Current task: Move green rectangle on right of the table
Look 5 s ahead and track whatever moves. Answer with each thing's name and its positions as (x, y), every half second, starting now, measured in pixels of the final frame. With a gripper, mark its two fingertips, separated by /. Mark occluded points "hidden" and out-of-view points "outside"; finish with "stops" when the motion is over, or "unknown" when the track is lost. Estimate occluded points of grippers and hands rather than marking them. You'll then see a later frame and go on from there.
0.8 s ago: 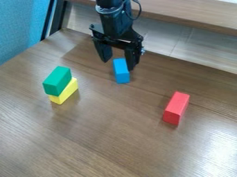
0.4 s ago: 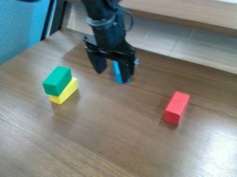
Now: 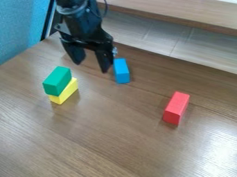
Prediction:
green rectangular block: (57, 81) (57, 81) (57, 81) (57, 81) (57, 81) (58, 81) (59, 82) (88, 75) (111, 101) (123, 125) (125, 131)
black robot gripper: (78, 64)/(105, 72) (62, 68)/(88, 75) (47, 73)/(72, 78) (39, 76)/(64, 80) (41, 79)/(64, 82) (45, 82)/(66, 85) (47, 84)/(66, 87) (76, 76)/(95, 82) (99, 101)/(118, 109) (111, 125)/(130, 134) (109, 130)/(132, 142)

